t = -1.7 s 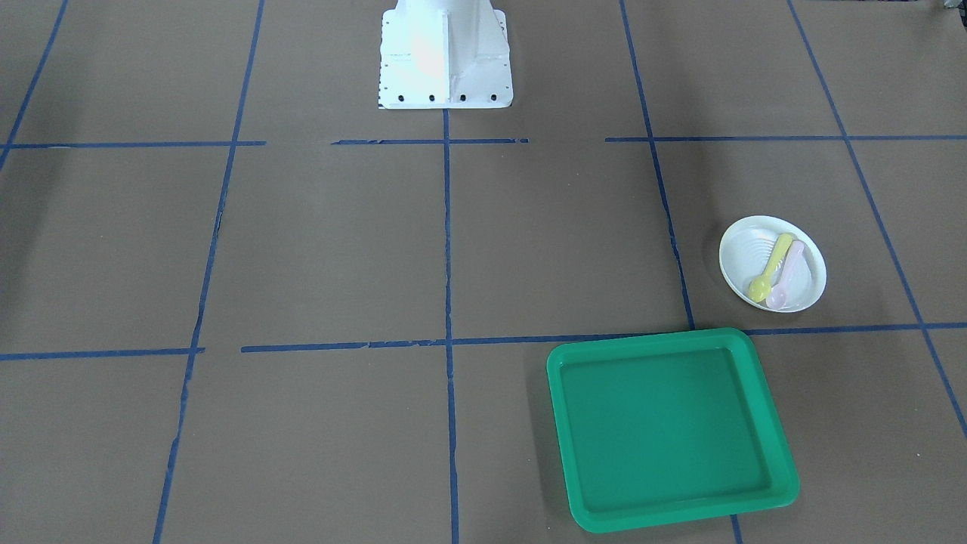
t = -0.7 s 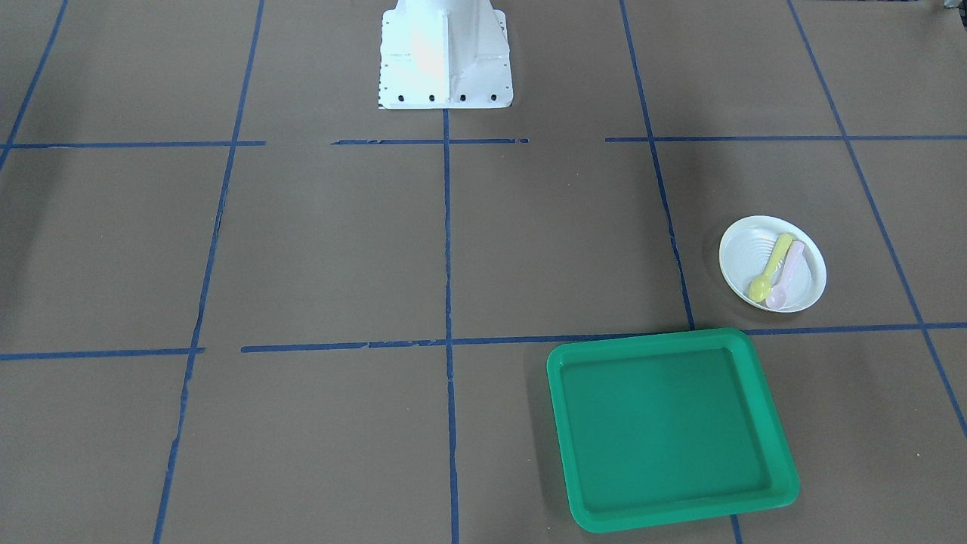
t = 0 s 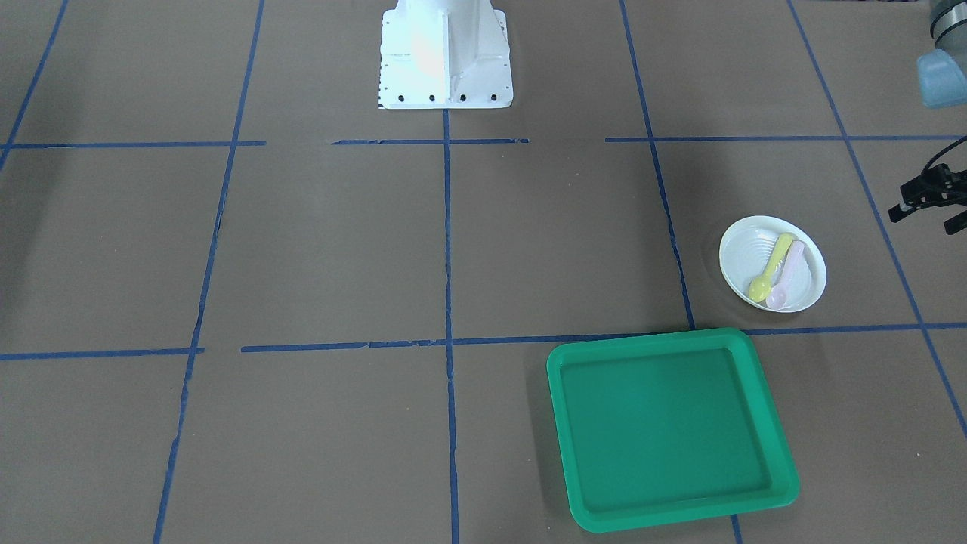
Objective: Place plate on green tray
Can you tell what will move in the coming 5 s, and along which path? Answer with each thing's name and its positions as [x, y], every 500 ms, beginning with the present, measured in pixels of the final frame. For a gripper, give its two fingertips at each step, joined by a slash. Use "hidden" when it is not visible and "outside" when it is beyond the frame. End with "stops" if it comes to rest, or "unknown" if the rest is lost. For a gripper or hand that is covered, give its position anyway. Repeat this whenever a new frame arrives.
white plate: [772, 264] [772, 264] [772, 264] [772, 264] [771, 264] [771, 264] [770, 264] [781, 263] [788, 267] [793, 273] [757, 316]
yellow spoon: [769, 269] [769, 269] [769, 269] [769, 269] [768, 269] [768, 269] [767, 268] [777, 267] [783, 272] [788, 277] [754, 321]
pink spoon: [784, 277] [784, 277] [784, 277] [784, 277] [783, 277] [783, 277] [782, 277] [794, 275] [802, 279] [808, 285] [773, 324]
robot's left gripper: [946, 229]/[894, 217] [890, 255]/[841, 247] [866, 271]/[820, 264] [843, 278]/[811, 274] [836, 280]/[808, 276] [823, 279]/[798, 275] [812, 275]/[810, 274] [831, 271]/[829, 270] [844, 257]/[843, 256] [844, 264]/[843, 264] [786, 311]/[786, 311]

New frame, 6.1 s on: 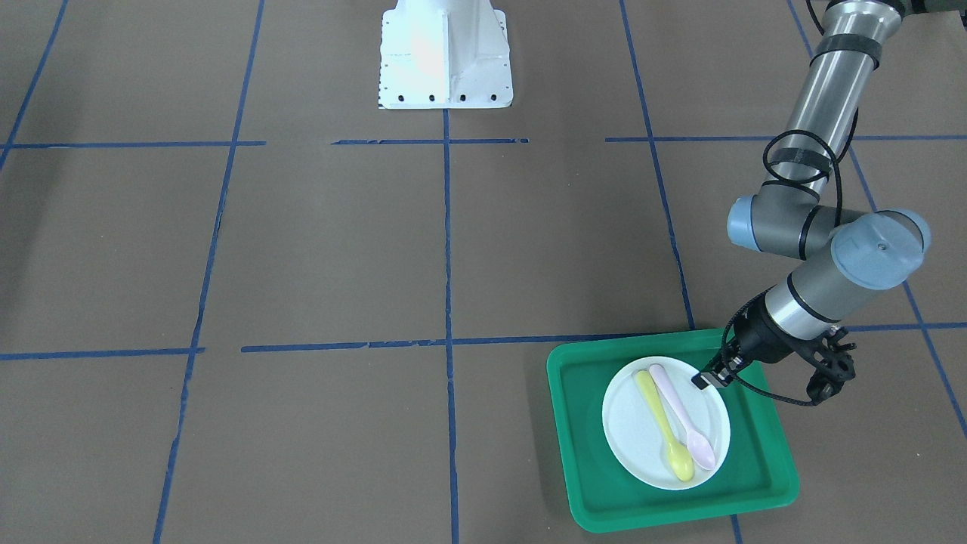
yellow spoon: [666, 428] [658, 428] [651, 429] stops
robot's left gripper: [697, 381]/[696, 382] [707, 372]/[692, 387] [746, 345]/[716, 365] [810, 306]/[767, 311] [921, 283]/[854, 272] outside/[960, 245] outside outside outside outside outside

